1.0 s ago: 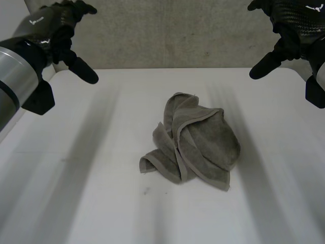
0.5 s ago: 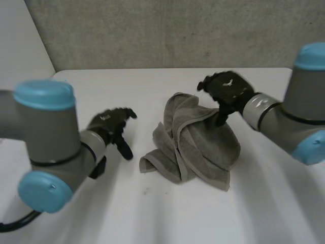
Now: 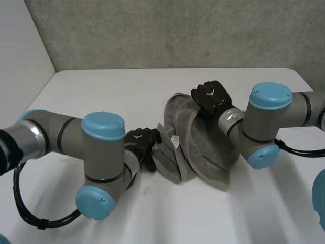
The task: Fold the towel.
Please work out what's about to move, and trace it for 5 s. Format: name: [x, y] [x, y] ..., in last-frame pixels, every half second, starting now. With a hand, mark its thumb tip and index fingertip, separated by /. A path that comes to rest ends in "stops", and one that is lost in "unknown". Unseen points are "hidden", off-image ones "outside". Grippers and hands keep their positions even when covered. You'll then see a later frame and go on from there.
gray towel: [193, 143] [196, 144] [196, 142] [189, 141] [168, 142] [155, 143] [155, 143] [155, 143] [158, 136] [185, 136] [199, 161]
left robot hand: [153, 169]/[160, 142] [149, 141]/[155, 110] [151, 120]/[155, 105] [136, 118]/[142, 105] [98, 143]/[110, 113] [80, 123]/[94, 70] [73, 123]/[72, 70] [76, 128]/[76, 77] [78, 128]/[78, 77] [126, 126]/[140, 81] [183, 153]/[195, 133]
right robot hand: [201, 111]/[194, 99] [215, 109]/[207, 98] [224, 106]/[216, 91] [234, 122]/[220, 102] [244, 169]/[215, 138] [237, 141]/[227, 100] [198, 137]/[192, 109] [191, 141]/[187, 125] [194, 106]/[187, 98] [205, 86]/[192, 69] [211, 98]/[197, 82]

